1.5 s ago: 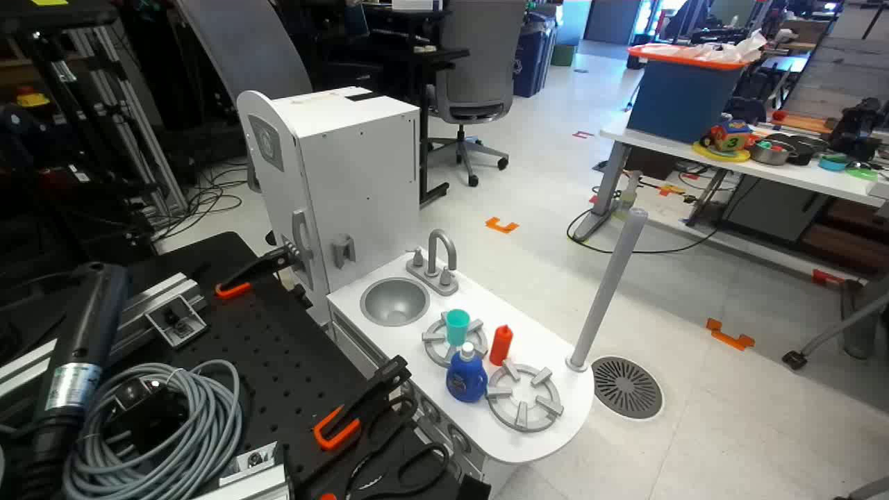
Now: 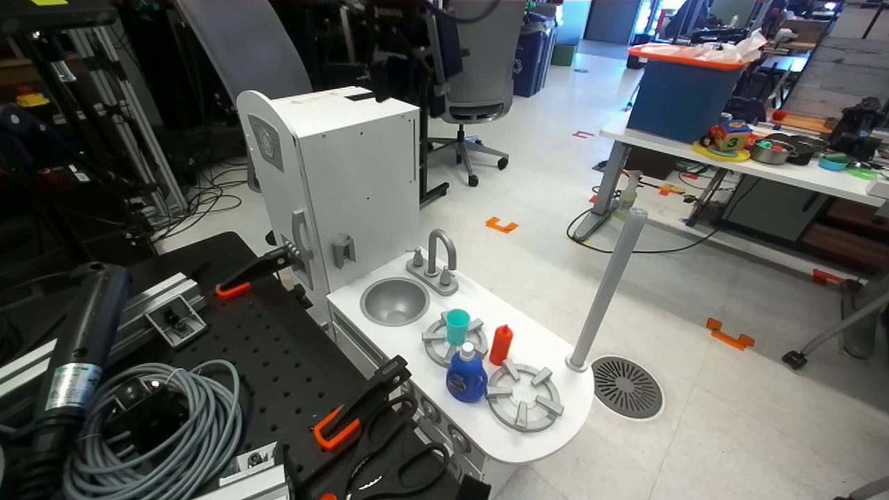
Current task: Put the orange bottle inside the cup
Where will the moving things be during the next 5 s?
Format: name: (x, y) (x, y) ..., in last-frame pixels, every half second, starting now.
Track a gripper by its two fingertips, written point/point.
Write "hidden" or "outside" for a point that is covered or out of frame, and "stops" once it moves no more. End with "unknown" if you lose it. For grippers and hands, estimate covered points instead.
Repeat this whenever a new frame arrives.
orange bottle: (500, 346) (500, 346) (500, 346) (500, 346) (500, 346) (499, 345) (496, 332) (476, 297) (460, 289) (444, 283) (453, 287)
gripper: (437, 113)/(387, 100) (507, 203)/(465, 180) (529, 275)/(500, 245) (524, 321)/(502, 290) (511, 345)/(492, 314) (508, 350)/(496, 329) (501, 336)/(494, 324) (480, 300)/(474, 289) (462, 294)/(455, 282) (446, 287)/(438, 275) (456, 288)/(447, 276)

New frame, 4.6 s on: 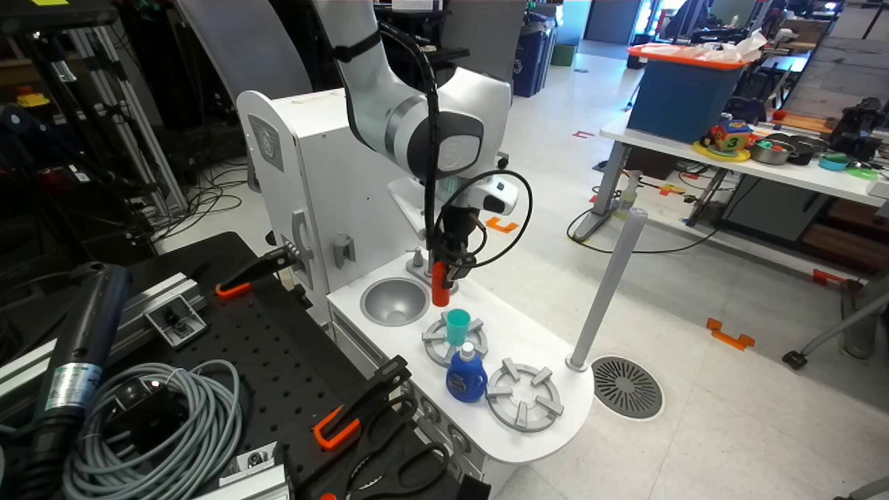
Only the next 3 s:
orange bottle: (440, 282) (457, 288) (463, 303) (461, 307) (460, 313) (458, 320) (457, 324)
gripper: (446, 287)/(438, 275) (460, 290)/(452, 278) (468, 307)/(460, 294) (465, 313)/(457, 300) (468, 321)/(455, 301) (463, 325)/(444, 296) unknown

